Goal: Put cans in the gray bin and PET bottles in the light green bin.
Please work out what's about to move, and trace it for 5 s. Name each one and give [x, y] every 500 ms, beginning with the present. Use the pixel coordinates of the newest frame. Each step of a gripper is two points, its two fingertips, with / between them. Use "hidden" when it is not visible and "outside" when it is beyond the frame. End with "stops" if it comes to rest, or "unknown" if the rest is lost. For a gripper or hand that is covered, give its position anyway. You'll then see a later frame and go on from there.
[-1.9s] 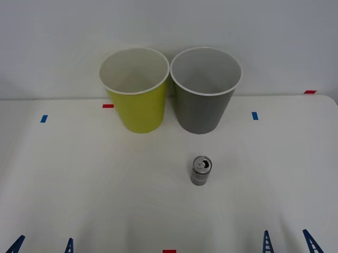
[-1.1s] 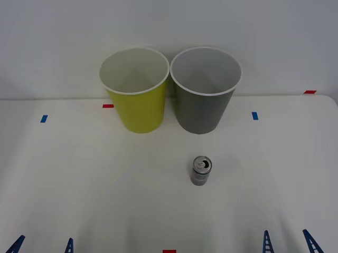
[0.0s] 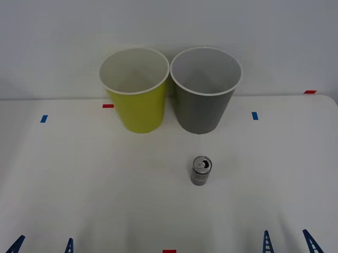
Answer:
robot's right gripper: [268, 233]/[303, 231] [268, 233]/[303, 231] [268, 233]/[303, 231] [268, 233]/[303, 231] [267, 237]/[303, 236] [251, 243]/[293, 232] [220, 219]/[258, 206] [202, 199]/[237, 188] [196, 186]/[231, 176] [191, 175]/[225, 166] [187, 165]/[220, 156]

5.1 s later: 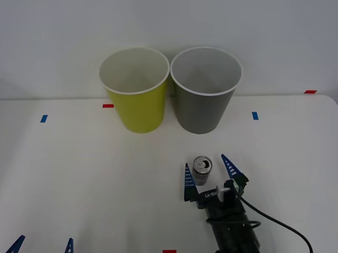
Pepsi can: [201, 171] [204, 170] [208, 163] [212, 155] [217, 148] [219, 136] [221, 107] [222, 73] [215, 45] [212, 34] [215, 35]
robot's right gripper: [187, 164]/[220, 155] [192, 163]/[212, 157] [200, 160]/[203, 159] [204, 148]/[207, 147] [213, 135]/[215, 134] [214, 123]/[217, 123] [211, 91]/[213, 90] [213, 58]/[216, 57] [206, 27]/[209, 27] [205, 19]/[208, 18] [208, 21]/[210, 20]

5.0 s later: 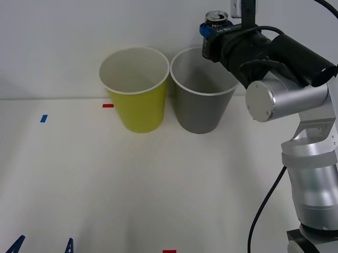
robot's right gripper: [208, 21]/[210, 20] [201, 21]/[215, 17] [192, 17]/[217, 10] [200, 12]/outside [221, 80]/[262, 68] [236, 127]/[276, 116] [245, 144]/[288, 130] [254, 190]/[298, 182] [264, 221]/[311, 217] [270, 243]/[319, 240] [272, 245]/[321, 243]

